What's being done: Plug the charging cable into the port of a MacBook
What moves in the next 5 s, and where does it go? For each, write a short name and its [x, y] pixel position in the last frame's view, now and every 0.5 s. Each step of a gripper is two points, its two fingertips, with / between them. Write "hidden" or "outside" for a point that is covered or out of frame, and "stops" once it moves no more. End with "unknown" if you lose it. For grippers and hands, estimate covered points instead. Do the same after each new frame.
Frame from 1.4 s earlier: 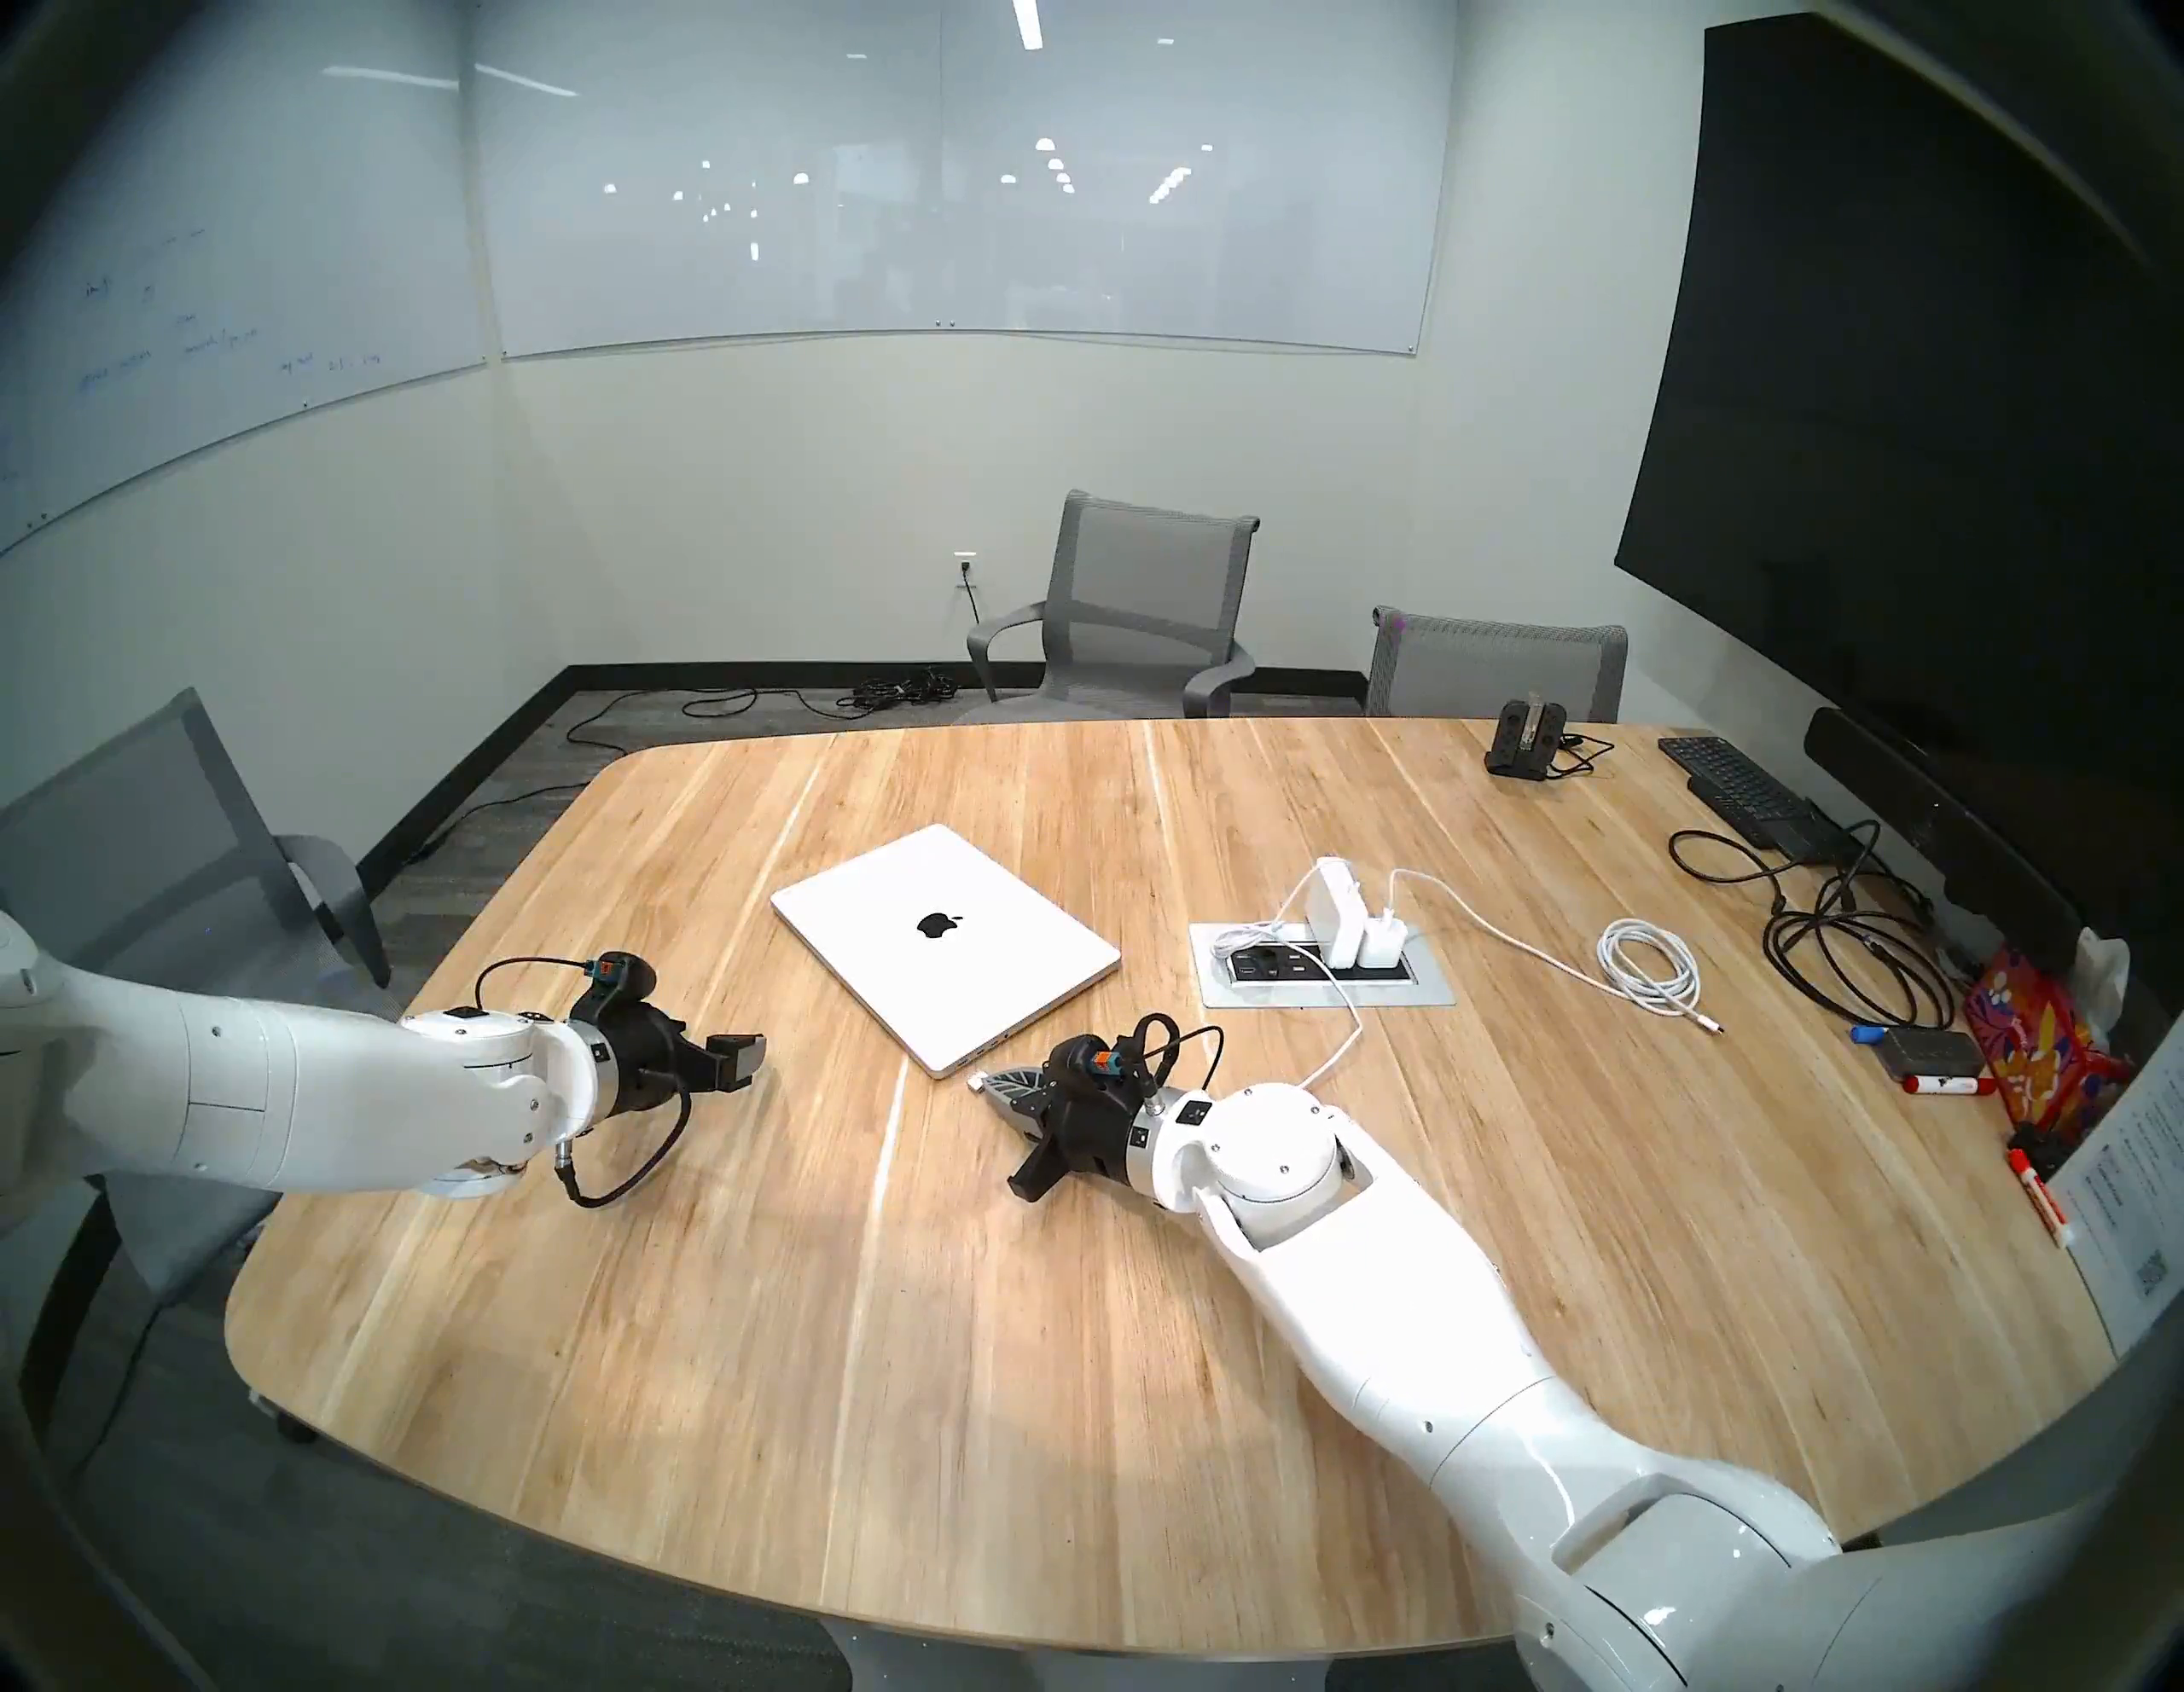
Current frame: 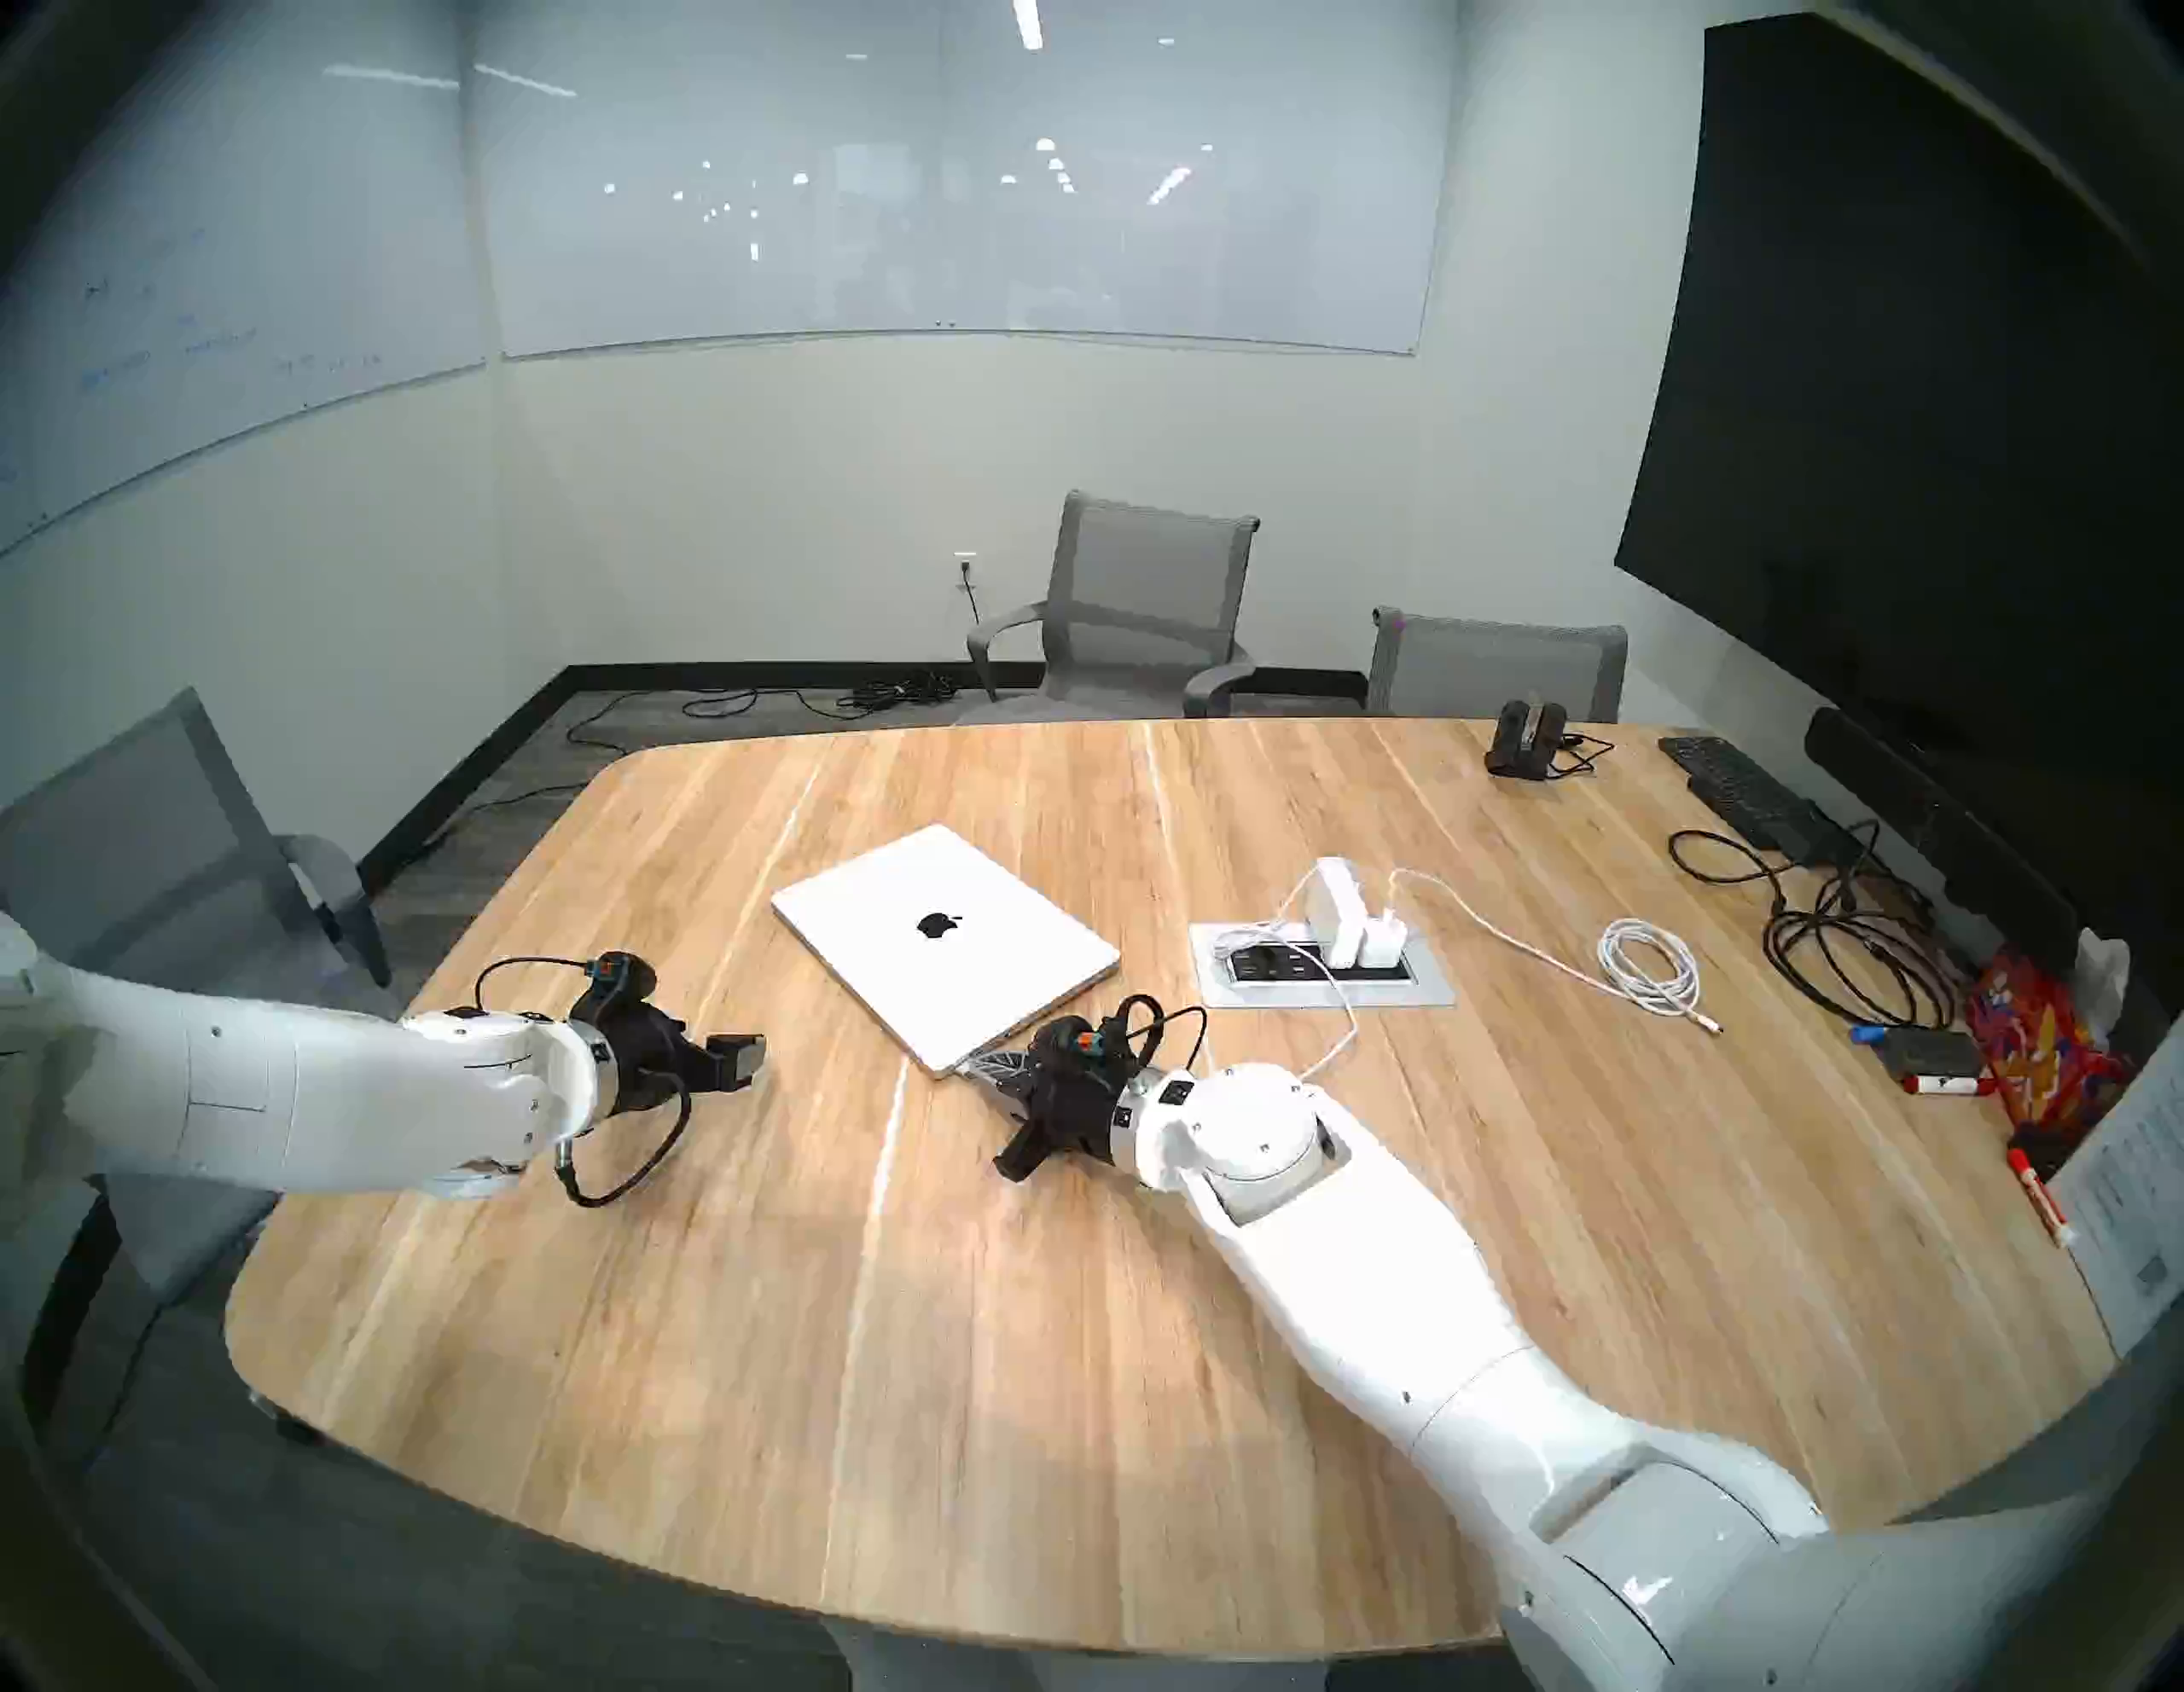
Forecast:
robot's right gripper: [971, 1061]/[970, 1063] [966, 1057]/[963, 1059] [948, 1056]/[944, 1062] [949, 1050]/[944, 1056] [949, 1048]/[945, 1054] [995, 987]/[937, 1057] [1078, 1000]/[1017, 1068] [1157, 1037]/[1091, 1104] [1189, 1059]/[1117, 1125] stops

